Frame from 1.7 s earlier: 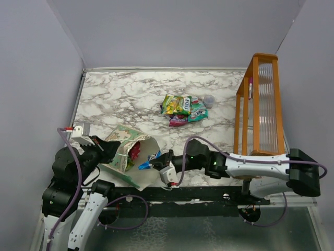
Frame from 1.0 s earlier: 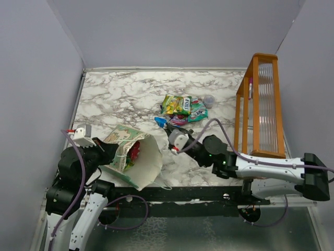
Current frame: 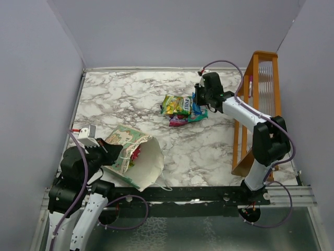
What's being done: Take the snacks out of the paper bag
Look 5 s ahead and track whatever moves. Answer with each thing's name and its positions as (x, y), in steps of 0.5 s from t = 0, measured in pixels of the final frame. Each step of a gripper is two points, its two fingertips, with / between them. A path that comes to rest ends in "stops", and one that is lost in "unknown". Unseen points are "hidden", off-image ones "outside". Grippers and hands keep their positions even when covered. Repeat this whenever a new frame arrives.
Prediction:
large green snack packet: (129, 163) (129, 163) (128, 163) (128, 163) (128, 163) hidden hidden (128, 163) (129, 163) (133, 160) (157, 164)
robot's left gripper: (121, 145)/(122, 145) (119, 145)/(120, 145) (119, 147)/(119, 147) (119, 147)/(120, 147) (119, 146)/(120, 146) (118, 147)/(119, 147) (117, 147)/(118, 147) (117, 147)/(118, 147) (116, 146)/(117, 146) (110, 146)/(110, 146) (108, 146)/(109, 146)
robot's right gripper: (194, 101)/(196, 100) (188, 103)/(198, 102) (186, 101)/(201, 97) (162, 154)/(165, 134) (143, 178)/(140, 158) (128, 158)/(130, 144) (127, 150)/(128, 142) (128, 147)/(128, 146) (138, 153)/(138, 152) (147, 157)/(147, 156) (159, 151)/(159, 150)

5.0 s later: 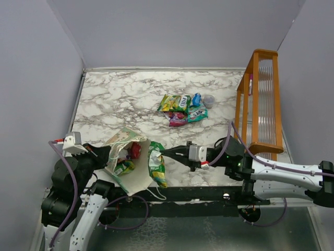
large green snack packet: (157, 164) (168, 129) (179, 94) (177, 100) (174, 105) (176, 105) (178, 106) stops
robot's right gripper: (159, 152)/(159, 151) (176, 95)/(177, 94) (189, 80)/(190, 79) (185, 93)/(186, 92) (182, 116)/(183, 116) (179, 113)/(186, 109) (171, 133)/(174, 120) (140, 180)/(133, 165) (128, 165)/(123, 153) (127, 159)/(124, 152) (127, 155)/(127, 154)

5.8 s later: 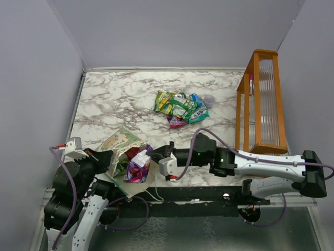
small blue snack packet: (196, 100) hidden hidden hidden hidden (197, 93) (198, 90) (200, 85) stops
purple snack packet: (139, 165) (152, 138) (166, 103) (177, 93) (178, 92) (179, 92) (184, 92) (189, 92) stops
robot's right gripper: (145, 156)/(145, 154) (162, 132)/(163, 131) (181, 97)/(182, 97) (190, 86)/(191, 85) (185, 104)/(185, 103) (184, 108)/(186, 106) (179, 110)/(184, 103) (154, 163)/(151, 149) (133, 177)/(130, 169) (125, 167)/(123, 159) (118, 164)/(118, 160)

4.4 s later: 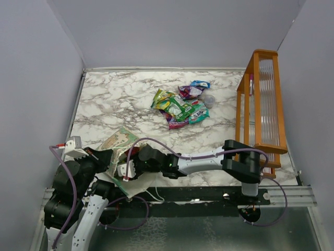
green printed paper bag: (129, 161) (126, 158) (123, 155) (125, 151) (124, 150) (121, 151) (118, 149) (117, 147) stops
green snack packet with white label: hidden hidden hidden hidden (123, 164) hidden hidden hidden hidden (138, 165) (153, 138)
robot's left gripper: (111, 150)/(111, 149) (110, 150)/(111, 150) (110, 152)/(111, 151) (112, 152)/(112, 152) (113, 152)/(113, 152) (113, 152)/(114, 152) (114, 150)/(114, 150) (114, 151)/(114, 151) (113, 151)/(114, 151) (111, 149)/(111, 149) (106, 145)/(106, 144)
robot's right gripper: (126, 168)/(125, 160) (119, 165)/(118, 158) (120, 157)/(120, 156) (132, 147)/(132, 146) (132, 160)/(132, 153) (128, 168)/(126, 153) (123, 158)/(123, 151) (126, 153)/(126, 152) (134, 159)/(134, 158) (152, 164)/(152, 163) (172, 140)/(172, 139)

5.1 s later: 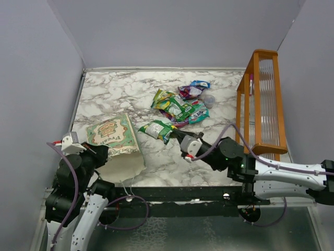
green snack packet with white label: (157, 131) (172, 110) (184, 102) (187, 100) stops
robot's left gripper: (106, 145)/(107, 145) (112, 144)/(112, 144) (121, 139)/(122, 139) (121, 139)/(121, 139) (121, 139)/(121, 139) (121, 140)/(121, 140) (120, 140)/(121, 140) (124, 140)/(124, 140) (130, 135)/(130, 135) (131, 129)/(132, 129) (132, 129)/(133, 129)
robot's right gripper: (172, 129)/(173, 128) (189, 95)/(189, 95) (186, 100)/(187, 99) (182, 106)/(190, 98) (160, 174)/(157, 159) (131, 170)/(127, 158) (123, 160)/(119, 147) (123, 152)/(123, 137) (117, 149)/(120, 134) (106, 151)/(111, 135) (103, 149)/(106, 140)

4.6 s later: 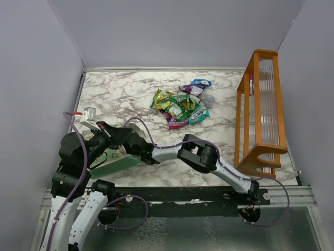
green printed paper bag: (111, 150) (113, 146) (118, 144) (122, 142) (119, 145) (116, 143) (113, 145) (113, 154) (112, 157) (114, 153) (121, 147)
robot's left gripper: (131, 128)/(132, 128) (131, 131)/(131, 131) (120, 140)/(121, 140) (113, 145)/(113, 145) (113, 147)/(114, 147) (127, 140)/(128, 140) (134, 132)/(134, 132) (137, 129)/(137, 129) (140, 127)/(140, 127) (136, 134)/(136, 134) (117, 143)/(118, 143)
robot's right gripper: (104, 152)/(108, 137) (105, 145)/(107, 140) (123, 138)/(123, 137) (133, 145)/(133, 144) (129, 149)/(130, 145) (118, 156)/(120, 142) (105, 151)/(111, 134) (105, 163)/(107, 145) (94, 167)/(95, 150) (105, 148)/(106, 145) (124, 141)/(124, 140)

